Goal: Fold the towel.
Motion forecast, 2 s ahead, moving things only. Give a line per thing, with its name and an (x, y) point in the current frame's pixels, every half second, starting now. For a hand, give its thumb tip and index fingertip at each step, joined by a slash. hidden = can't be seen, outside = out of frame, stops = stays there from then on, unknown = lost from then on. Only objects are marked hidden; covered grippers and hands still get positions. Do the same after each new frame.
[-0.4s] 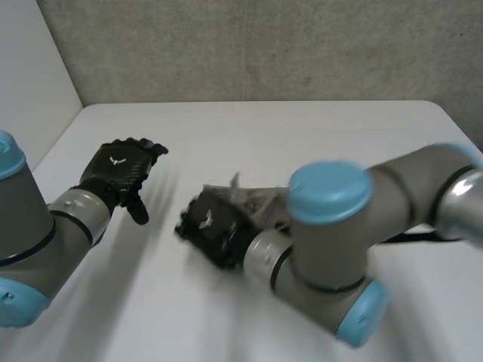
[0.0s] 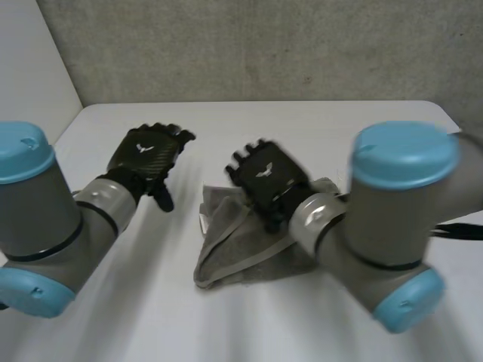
gray towel: (278, 232) (278, 232) (265, 233) (251, 235) (241, 237)
left robot hand: (168, 209)/(193, 138) (258, 271)/(288, 201) (216, 242)/(236, 170) (174, 214)/(185, 138) (140, 191)/(143, 113)
right robot hand: (269, 229)/(228, 170) (361, 267)/(334, 212) (311, 269)/(279, 212) (262, 270)/(224, 213) (222, 271)/(180, 213)

